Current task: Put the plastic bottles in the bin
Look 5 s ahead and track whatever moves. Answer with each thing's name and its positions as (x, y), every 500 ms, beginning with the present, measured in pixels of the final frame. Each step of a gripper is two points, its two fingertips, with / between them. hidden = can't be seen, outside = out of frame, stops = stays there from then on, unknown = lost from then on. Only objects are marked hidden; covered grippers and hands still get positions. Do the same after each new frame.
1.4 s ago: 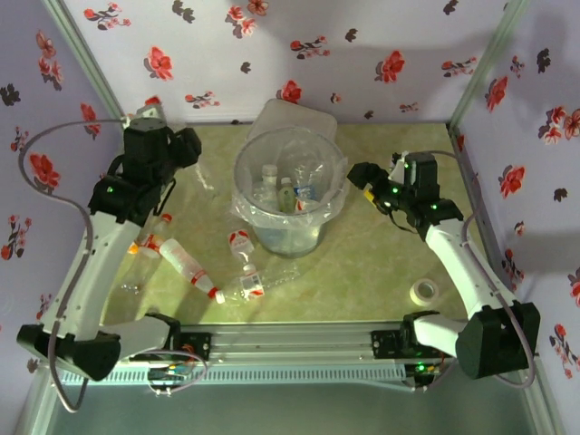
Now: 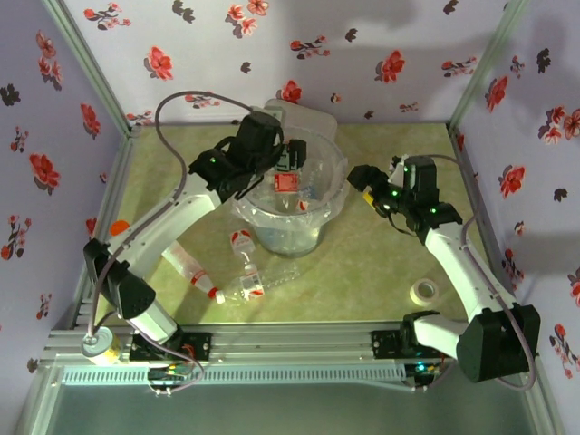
clear water bottle with white cap: (241, 243) (241, 243) (241, 243) (241, 243) (241, 243) (241, 243) (239, 241) (248, 221) (265, 189) (282, 158) (293, 160)
robot's left gripper: (270, 145)/(299, 147) (282, 157)/(296, 158) (283, 181)/(295, 182) (264, 152)/(291, 154) (189, 167)/(220, 158) (204, 235)/(232, 221) (227, 244)/(249, 229) (226, 237)/(242, 226) (176, 153)/(195, 145) (266, 133)/(284, 133) (286, 162)/(310, 163)

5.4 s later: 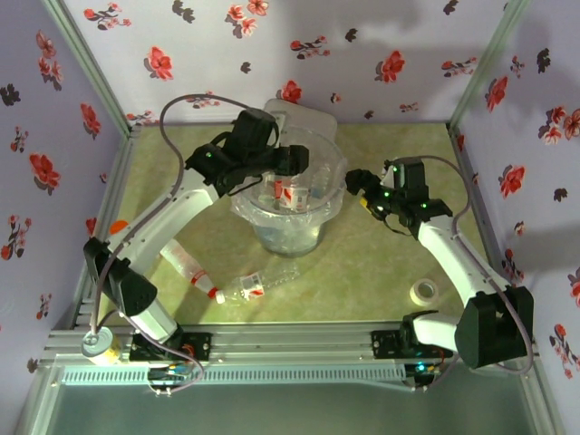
clear water bottle with white cap: (260, 283) (260, 283) (260, 283) (260, 283) (260, 283) (262, 284) (267, 286) (268, 287) (257, 282) (222, 253) (184, 205)
robot's left gripper: (282, 155)/(305, 157) (293, 162)/(305, 163) (285, 165)/(305, 167) (220, 162)/(246, 166) (212, 262)/(242, 262) (241, 274)/(268, 279) (252, 279)/(278, 288) (255, 283)/(278, 292) (243, 277)/(263, 284) (206, 257)/(227, 256) (170, 216)/(192, 209)
robot's right gripper: (343, 183)/(360, 200) (343, 183)/(360, 200) (343, 183)/(361, 200) (344, 183)/(361, 200) (342, 181)/(359, 199) (342, 181)/(360, 198) (342, 181)/(360, 198) (342, 182)/(360, 199) (342, 181)/(360, 199) (342, 181)/(360, 198) (351, 174)/(368, 192)

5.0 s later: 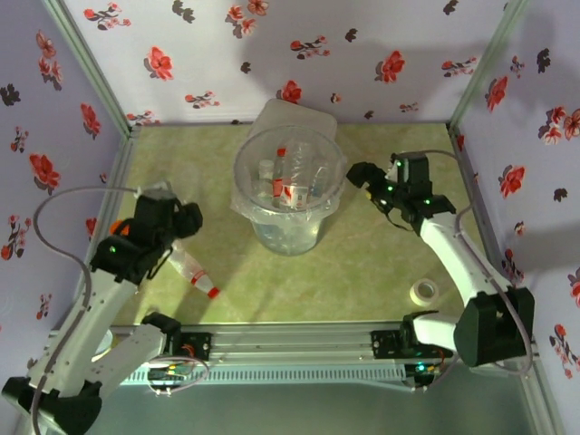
clear water bottle with white cap: (184, 205) (229, 154) (259, 131) (264, 149) (269, 166) (274, 173) (275, 175) (272, 174) (268, 174) (265, 178) (267, 183)
frosted white bottle with red cap: (188, 266) (188, 266) (188, 266) (188, 266) (188, 266) (188, 266) (188, 266) (188, 266) (188, 266) (185, 269) (183, 255)
robot's left gripper: (170, 218)/(193, 210) (200, 132)/(222, 128) (254, 142)/(274, 138) (260, 155)/(285, 149) (257, 137)/(280, 134) (274, 156)/(283, 157) (274, 163)/(282, 162) (248, 155)/(277, 158) (166, 212)/(204, 202) (166, 287)/(195, 268) (182, 276)/(197, 264)
robot's right gripper: (350, 175)/(367, 192) (355, 158)/(370, 174) (337, 166)/(353, 181) stops

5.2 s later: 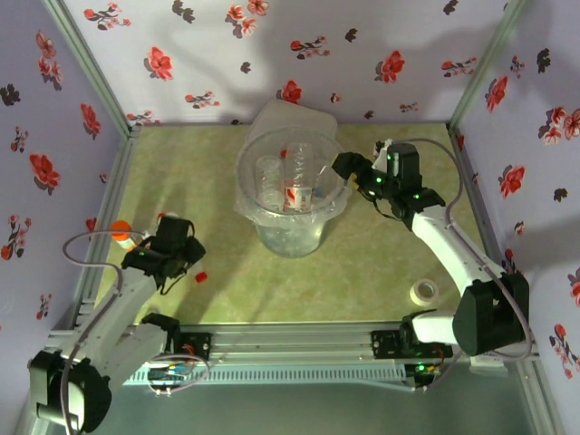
clear water bottle with white cap: (269, 184) (269, 184) (269, 184) (269, 184) (269, 184) (270, 185) (271, 187) (276, 193) (282, 200) stops
frosted white bottle with red cap: (183, 246) (191, 165) (235, 119) (266, 114) (275, 118) (274, 138) (273, 159) (279, 165) (285, 171) stops
robot's left gripper: (182, 261)/(196, 249) (183, 189)/(199, 180) (224, 121)/(241, 122) (259, 121)/(274, 126) (262, 131)/(277, 136) (260, 146)/(284, 159) (271, 118)/(287, 125) (287, 123)/(290, 125) (285, 137)/(293, 141) (262, 103)/(287, 112) (189, 159)/(219, 161)
robot's right gripper: (335, 164)/(351, 179) (337, 164)/(354, 180) (345, 164)/(363, 180) (350, 167)/(368, 183) (354, 169)/(371, 184) (354, 169)/(372, 185) (354, 170)/(371, 186) (353, 171)/(370, 187) (352, 170)/(369, 186) (356, 158)/(375, 173) (297, 170)/(320, 161)

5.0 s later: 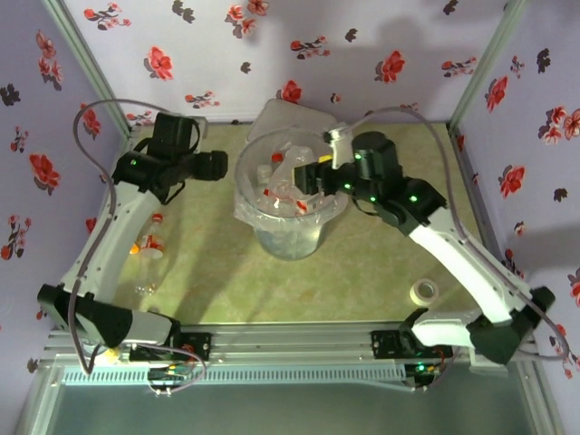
frosted white bottle with red cap: (285, 172) (276, 163) stops
clear bottle with red-orange label: (151, 256) (151, 256) (151, 256) (151, 256) (154, 254) (175, 241) (200, 221) (212, 203) (217, 191) (212, 181) (209, 158)
robot's left gripper: (190, 158)/(220, 160) (169, 190)/(201, 188) (156, 219)/(190, 213) (138, 245)/(172, 231) (143, 256)/(172, 237) (155, 251)/(183, 233) (180, 224)/(210, 210) (181, 203)/(207, 186) (206, 203)/(225, 186) (208, 199)/(223, 187) (193, 149)/(210, 142)
robot's right gripper: (298, 169)/(321, 161) (276, 169)/(300, 160) (288, 164)/(317, 155) (343, 153)/(372, 159) (351, 151)/(379, 159) (356, 154)/(383, 163) (355, 159)/(379, 171) (351, 160)/(374, 173) (356, 166)/(379, 178) stops

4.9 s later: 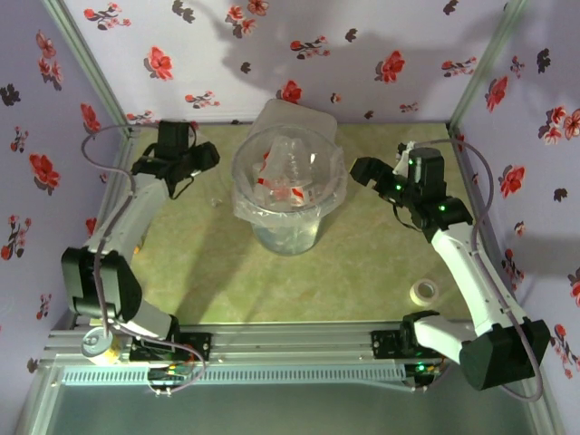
clear water bottle with white cap: (298, 175) (298, 175) (298, 175) (298, 175) (300, 175) (304, 177) stops
frosted white bottle with red cap: (275, 163) (275, 163) (275, 165) (275, 165) (277, 166) (281, 169) stops
clear bottle with red-orange label: (206, 168) (221, 120) (266, 142) (265, 145) (263, 147) (267, 151) (271, 155) (271, 157) (268, 154) stops
robot's left gripper: (197, 161)/(213, 154) (219, 109)/(235, 110) (265, 135)/(280, 139) (255, 133)/(283, 142) (258, 130)/(271, 134) (266, 150)/(278, 153) (253, 135)/(271, 140) (247, 148)/(265, 152) (242, 144)/(260, 148) (173, 150)/(209, 147) (156, 207)/(189, 200)
robot's right gripper: (355, 167)/(377, 181) (355, 168)/(376, 182) (356, 169)/(377, 183) (355, 170)/(376, 184) (355, 170)/(376, 184) (352, 168)/(372, 183) (337, 155)/(353, 161) (306, 166)/(320, 167) (316, 154)/(335, 155) (380, 152)/(412, 164) (401, 206)/(434, 216)

